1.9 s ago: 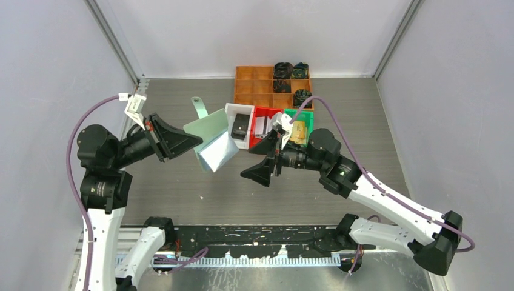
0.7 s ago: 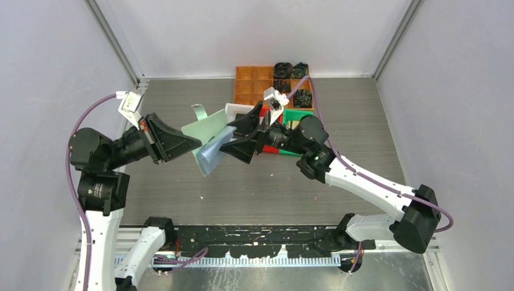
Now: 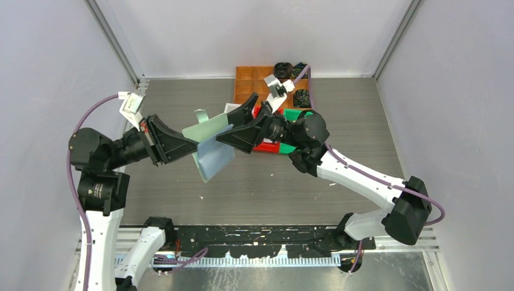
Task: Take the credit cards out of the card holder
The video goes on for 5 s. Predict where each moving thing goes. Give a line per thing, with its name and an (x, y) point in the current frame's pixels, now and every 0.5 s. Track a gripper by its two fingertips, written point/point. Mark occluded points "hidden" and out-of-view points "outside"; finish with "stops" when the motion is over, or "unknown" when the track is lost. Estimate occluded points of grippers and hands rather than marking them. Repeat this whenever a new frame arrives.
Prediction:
green card holder: (210, 145) (214, 150) (217, 150) (209, 153) (200, 154) (199, 148) (199, 143) (198, 139) stops
robot's left gripper: (201, 141)/(201, 141) (200, 140)/(200, 143) (196, 142)/(201, 169) (197, 145)/(202, 165) (202, 153)/(202, 154) (201, 145)/(201, 146) (201, 139)/(201, 139) stops
robot's right gripper: (216, 136)/(214, 121) (214, 130)/(214, 129) (223, 132)/(223, 131) (211, 138)/(211, 138) (200, 141)/(200, 134) (230, 162)/(228, 148) (230, 163)/(228, 151) (229, 169)/(226, 154) (226, 159)/(224, 148) (223, 156)/(223, 147) (209, 149)/(209, 138)

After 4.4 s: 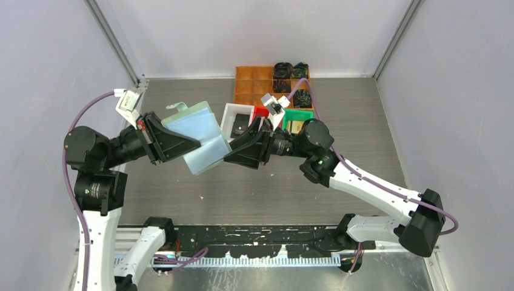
robot's right gripper: (224, 156)/(223, 147) (210, 150)/(210, 139) (214, 159)/(213, 146) (219, 160)/(219, 151) (216, 152)/(217, 145) (208, 148)/(210, 139) (203, 148)/(204, 138) (203, 147)/(206, 134) (208, 142)/(217, 126) (207, 147)/(218, 124) (204, 150)/(206, 137)

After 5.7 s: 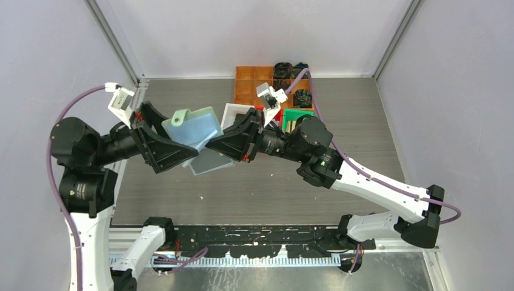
robot's left gripper: (195, 132)/(198, 150) (190, 148)/(195, 167) (192, 146)/(193, 149) (194, 145)/(195, 146) (196, 145)/(196, 146) (198, 152)/(198, 153) (199, 146)/(199, 165) (191, 148)/(194, 155) (191, 140)/(193, 142) (194, 137)/(194, 137) (194, 135)/(195, 135)
robot's right gripper: (206, 141)/(207, 138) (210, 139)/(211, 137) (201, 146)/(201, 144) (213, 164)/(211, 154) (216, 158)/(216, 150) (212, 146)/(213, 138) (205, 135)/(205, 135) (208, 134)/(208, 133) (207, 138)/(208, 138) (219, 156)/(220, 150) (230, 167)/(228, 160)

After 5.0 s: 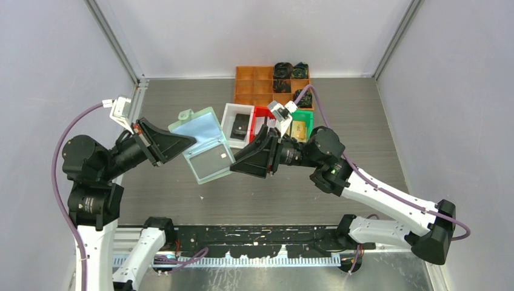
green card holder: (203, 145) (203, 144) (203, 141) (201, 136) (198, 133) (198, 132) (198, 131) (201, 134) (204, 140) (208, 148) (214, 160)
black credit card: (210, 162) (211, 160) (211, 157) (208, 150) (206, 145) (206, 145) (207, 147) (208, 148) (205, 143) (205, 143) (210, 155)
robot's left gripper: (194, 135)/(195, 135) (195, 133)/(195, 134) (196, 132)/(196, 132) (194, 129)/(195, 129) (193, 127)/(193, 127) (193, 126)/(193, 126) (194, 126)/(194, 126) (194, 125)/(194, 126) (197, 134)/(197, 134) (192, 129)/(198, 138) (188, 133)/(198, 156)
robot's right gripper: (230, 167)/(228, 160) (230, 168)/(229, 161) (229, 164)/(229, 161) (226, 156)/(226, 153) (220, 149)/(222, 145) (222, 149)/(224, 144) (224, 142)/(225, 135) (216, 140)/(218, 131) (208, 141)/(209, 131) (208, 142)/(208, 140) (215, 161)/(215, 159)

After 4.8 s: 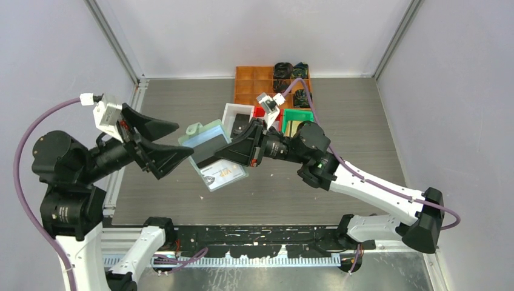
green card holder: (214, 155) (214, 168) (209, 172) (210, 165) (206, 145) (206, 138) (205, 131) (207, 134) (208, 136) (207, 135) (204, 132)
black credit card: (210, 150) (209, 164) (203, 168) (205, 163) (203, 144) (204, 136) (205, 131) (208, 133) (211, 136) (213, 137) (215, 138)
robot's left gripper: (180, 123)/(194, 145) (194, 144)/(203, 162) (201, 163)/(203, 171) (203, 163)/(204, 164) (201, 143)/(202, 143) (203, 135)/(204, 135) stops
robot's right gripper: (215, 151)/(215, 150) (212, 166)/(212, 164) (204, 170)/(205, 168) (209, 154)/(213, 147) (228, 131)/(232, 130) (214, 140)/(216, 142) (209, 139)/(210, 141) (205, 137)/(205, 137) (211, 141)/(211, 141) (212, 137)/(210, 138) (210, 133)/(210, 133)

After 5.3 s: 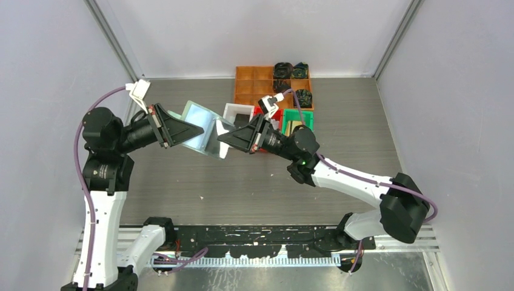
green card holder: (202, 129) (202, 139) (199, 151) (198, 157) (198, 161) (198, 162) (198, 160) (199, 159) (204, 169) (207, 174) (207, 178)
black credit card: (218, 140) (234, 130) (247, 119) (246, 120) (241, 125) (240, 125) (240, 126) (240, 126) hidden hidden hidden
robot's left gripper: (202, 128)/(202, 128) (196, 132)/(197, 133) (195, 150)/(196, 150) (195, 156)/(196, 157) (195, 159)/(196, 160) (195, 160)/(196, 161) (195, 158)/(195, 159) (196, 158)/(197, 159) (200, 166)/(200, 167) (200, 173)/(201, 174) (200, 175)/(201, 177)
robot's right gripper: (219, 136)/(219, 136) (254, 112)/(255, 113) (249, 113)/(250, 114) (244, 116)/(244, 116) (242, 117)/(242, 117) (242, 117)/(243, 117) (245, 113)/(249, 114) (224, 105)/(238, 106) (210, 150)/(213, 138) (215, 172)/(217, 159) (214, 182)/(212, 170)

